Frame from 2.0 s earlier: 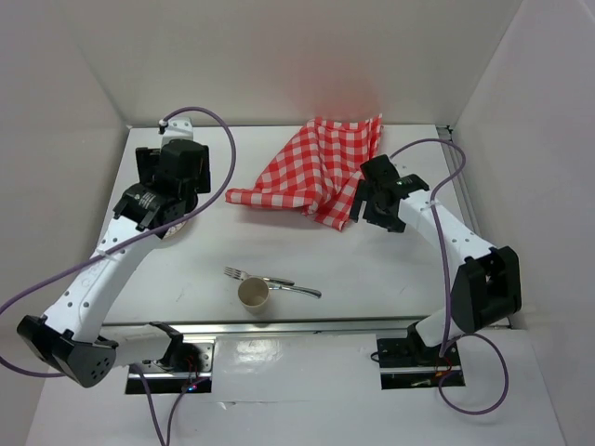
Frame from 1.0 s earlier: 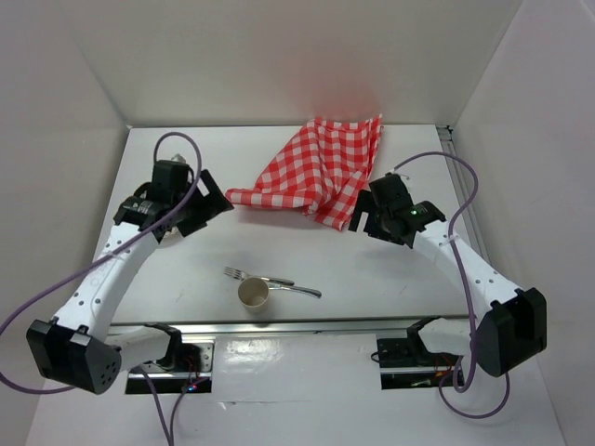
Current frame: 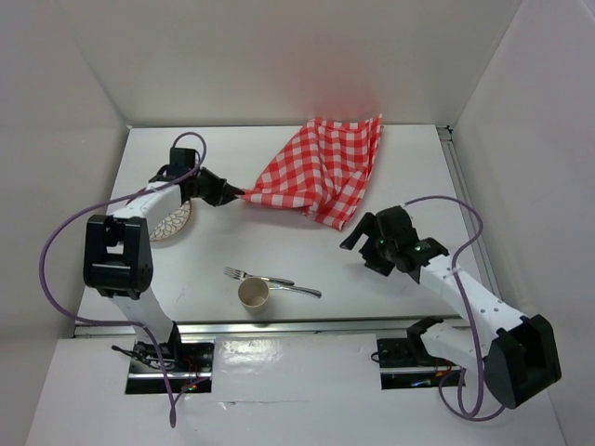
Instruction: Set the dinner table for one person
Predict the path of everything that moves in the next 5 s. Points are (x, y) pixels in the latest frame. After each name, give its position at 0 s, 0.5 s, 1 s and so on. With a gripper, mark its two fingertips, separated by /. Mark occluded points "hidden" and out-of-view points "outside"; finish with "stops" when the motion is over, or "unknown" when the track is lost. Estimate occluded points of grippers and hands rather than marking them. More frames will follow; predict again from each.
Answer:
red checkered cloth: (316, 173) (318, 172) (317, 169) (300, 146) (313, 170) (301, 196) (299, 195) (295, 190) (293, 186) (290, 184) (285, 178)
robot's left gripper: (241, 194)/(242, 193) (243, 186)/(243, 186) (239, 181)/(239, 181) (222, 127)/(222, 127) (223, 201)/(223, 201) (230, 226)/(230, 226) (228, 220)/(228, 220) (227, 212)/(227, 212) (220, 203)/(220, 203) stops
robot's right gripper: (342, 245)/(365, 263) (337, 235)/(348, 257) (330, 214)/(334, 227) (375, 159)/(375, 159) (383, 200)/(395, 220) (377, 244)/(389, 266) (365, 235)/(373, 256) (360, 224)/(365, 237) (362, 216)/(376, 238) (364, 212)/(381, 233) (360, 222)/(360, 222)

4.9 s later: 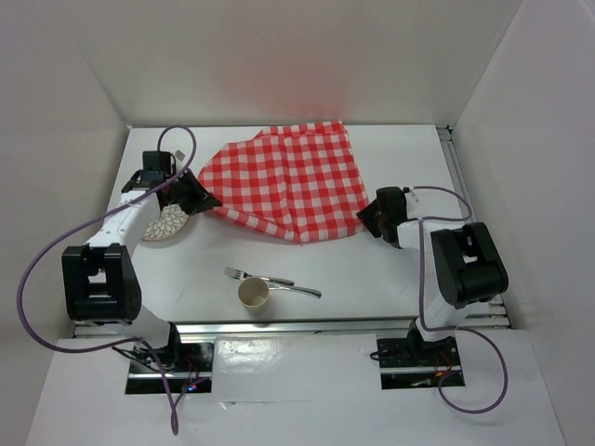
red checkered cloth: (287, 183) (281, 165) (288, 146) (283, 156) (284, 157) (292, 170) (297, 185) (296, 186) (294, 187) (293, 193) (292, 200)
robot's left gripper: (219, 204)/(219, 204) (203, 165)/(203, 165) (151, 103)/(151, 103) (159, 90)/(159, 90) (174, 66)/(174, 66) (194, 138)/(194, 138) (179, 179)/(194, 163) (236, 203)/(236, 203) (230, 226)/(230, 226) (219, 238)/(219, 238) (209, 234)/(210, 233)
robot's right gripper: (359, 215)/(366, 224) (373, 181)/(373, 181) (434, 118)/(434, 118) (413, 99)/(413, 99) (392, 72)/(392, 72) (383, 145)/(383, 145) (377, 186)/(398, 203) (366, 218)/(366, 218) (362, 224)/(362, 224) (359, 241)/(359, 241) (357, 232)/(366, 238)

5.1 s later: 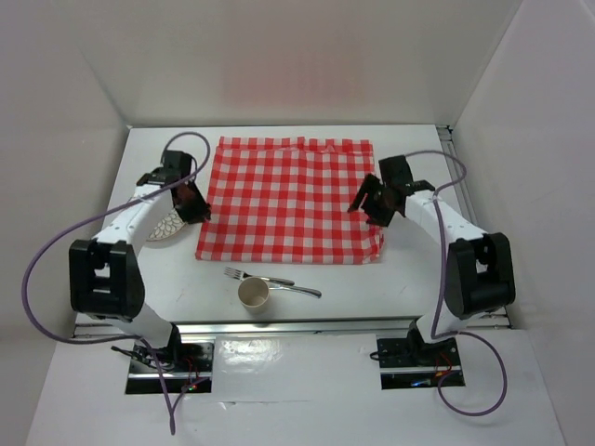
beige cup: (253, 294) (253, 294) (253, 294) (282, 222) (319, 146) (343, 152) (352, 157) stops
robot's left gripper: (204, 220)/(209, 217) (185, 185)/(193, 181) (186, 195)/(193, 191) (186, 196)/(193, 192) (186, 195)/(193, 191) (189, 199)/(194, 196) (190, 204)/(194, 201) (191, 204)/(195, 202) (182, 208)/(196, 200) (140, 236)/(156, 214) (151, 245)/(160, 227)
robot's right gripper: (349, 210)/(367, 221) (280, 226)/(305, 223) (261, 282)/(283, 270) (271, 280)/(271, 280) (335, 145)/(336, 145) (365, 157)/(366, 157) (365, 160)/(366, 160) (366, 157)/(369, 158) (351, 141)/(374, 150) (353, 97)/(383, 109) (346, 161)/(375, 170)

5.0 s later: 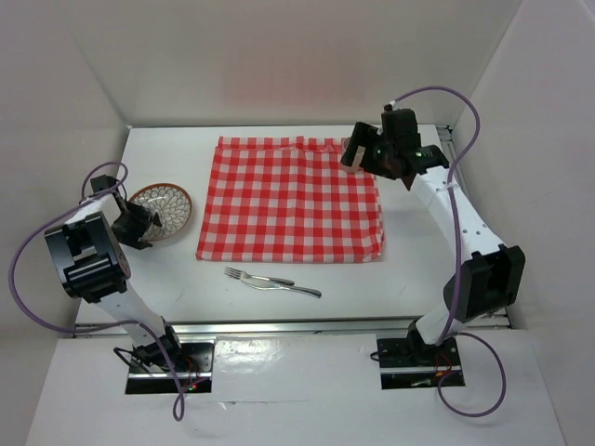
floral patterned plate: (157, 212) (163, 191) (201, 161) (290, 194) stops
silver table knife: (281, 287) (281, 287) (281, 287) (281, 287) (281, 287) (281, 287) (281, 287) (281, 287) (281, 287) (280, 288) (274, 306)
robot's left gripper: (150, 245)/(159, 226) (157, 216)/(157, 216) (183, 171)/(183, 171) (266, 204)/(266, 204) (268, 205)/(268, 205) (252, 205)/(273, 194) (203, 163)/(227, 151) (191, 185)/(212, 172) (188, 186)/(208, 174) stops
robot's right gripper: (344, 159)/(373, 168) (366, 154)/(396, 166) (371, 167)/(401, 179) (372, 174)/(402, 186) (374, 183)/(403, 195) (354, 200)/(384, 206) (282, 285)/(294, 273) (261, 277)/(270, 266) (254, 284)/(262, 273) (255, 280)/(259, 274) (256, 275)/(258, 273)

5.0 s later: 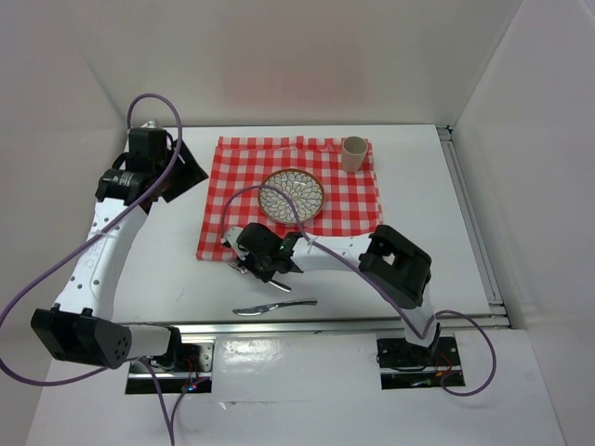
silver fork: (258, 276) (246, 255) (225, 211) (234, 198) (240, 194) (241, 199) stops
silver table knife: (274, 306) (274, 306) (274, 306) (274, 306) (274, 306) (274, 306) (274, 306) (274, 306) (274, 306) (275, 303) (276, 292)
robot's left gripper: (186, 187)/(206, 175) (173, 182)/(194, 166) (156, 173)/(175, 155) (157, 177)/(175, 160) (156, 178)/(175, 160) (155, 178)/(176, 160) (156, 180)/(178, 162) (154, 178)/(175, 163) (161, 182)/(182, 168) stops
robot's right gripper: (256, 275)/(258, 273) (247, 255)/(248, 253) (230, 208)/(232, 208) (236, 192)/(238, 192) (241, 191)/(243, 191) (238, 200)/(245, 202) (231, 191)/(243, 192) (268, 260)/(277, 251) (287, 299)/(296, 281) (285, 307)/(291, 288) (281, 292)/(284, 284)

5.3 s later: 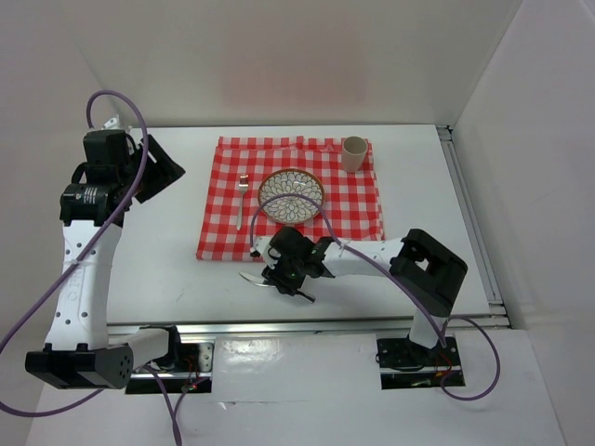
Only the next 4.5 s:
silver table knife: (277, 286) (277, 285) (279, 284) (279, 284) (283, 255) (309, 225) (342, 204) (355, 203) (355, 208) (353, 212)
robot's right gripper: (281, 292)/(285, 281) (288, 292)/(294, 281) (289, 289)/(291, 284) (291, 292)/(293, 288) (286, 273)/(289, 268) (321, 224)/(326, 223) (344, 211)/(349, 212) (357, 211)/(361, 211) (354, 218)/(359, 218) (349, 192)/(376, 195)

